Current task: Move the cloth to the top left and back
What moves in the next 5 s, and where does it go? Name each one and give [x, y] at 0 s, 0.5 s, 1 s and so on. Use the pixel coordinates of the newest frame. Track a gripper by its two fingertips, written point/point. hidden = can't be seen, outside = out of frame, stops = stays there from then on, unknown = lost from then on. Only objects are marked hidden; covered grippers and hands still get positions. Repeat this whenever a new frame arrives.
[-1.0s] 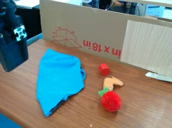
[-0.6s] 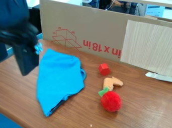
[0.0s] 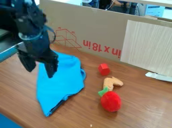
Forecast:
blue cloth: [59, 79] [59, 79] [59, 79] [59, 79] [61, 74] [63, 69] [65, 63] [63, 68] [59, 76] [54, 87] [51, 93]
black robot gripper: [30, 72]/[50, 78] [42, 75]/[60, 79] [46, 75]/[63, 79] [49, 76]/[66, 79] [52, 72]/[68, 75] [55, 68]/[70, 70] [58, 64]/[72, 65] [55, 69]/[69, 70] [51, 76]/[66, 79] [46, 86]/[61, 90] [43, 91]/[58, 97]

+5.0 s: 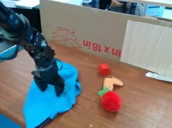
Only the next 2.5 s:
blue cloth: [51, 93] [57, 81] [61, 73] [62, 70] [59, 75] [62, 75]
black robot gripper: [43, 91]/[58, 97] [50, 79]/[66, 82] [54, 72]/[69, 74] [56, 69]/[71, 70] [52, 73]/[67, 76] [55, 69]/[71, 70]

